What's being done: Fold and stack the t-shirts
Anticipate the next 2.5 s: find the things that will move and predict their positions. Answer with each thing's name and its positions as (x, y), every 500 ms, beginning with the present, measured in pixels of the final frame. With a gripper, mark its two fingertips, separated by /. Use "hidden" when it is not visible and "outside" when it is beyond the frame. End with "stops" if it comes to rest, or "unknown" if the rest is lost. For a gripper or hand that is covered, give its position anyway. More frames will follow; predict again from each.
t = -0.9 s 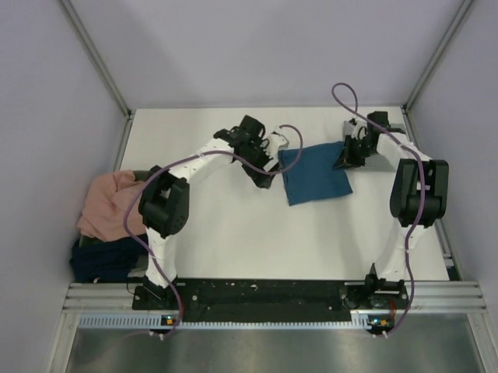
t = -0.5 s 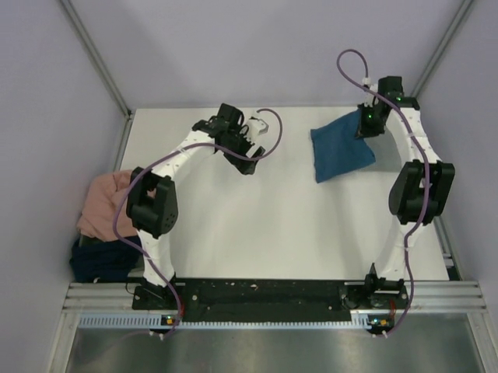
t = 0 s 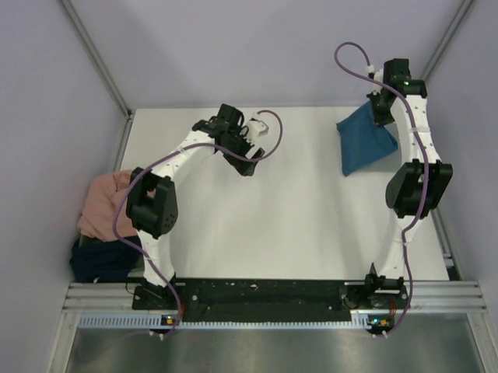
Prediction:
folded blue t-shirt: (366, 141) (373, 141) (374, 148) stops
robot's left gripper: (238, 158)/(252, 174) (236, 156)/(251, 172) (233, 155)/(248, 172) (217, 147)/(234, 165) (193, 186)/(216, 197) (178, 182)/(204, 188)
robot's right gripper: (379, 125)/(380, 125) (393, 127)/(394, 127) (394, 145)/(420, 140) (371, 128)/(403, 125) (335, 198)/(360, 194) (337, 190)/(363, 186)

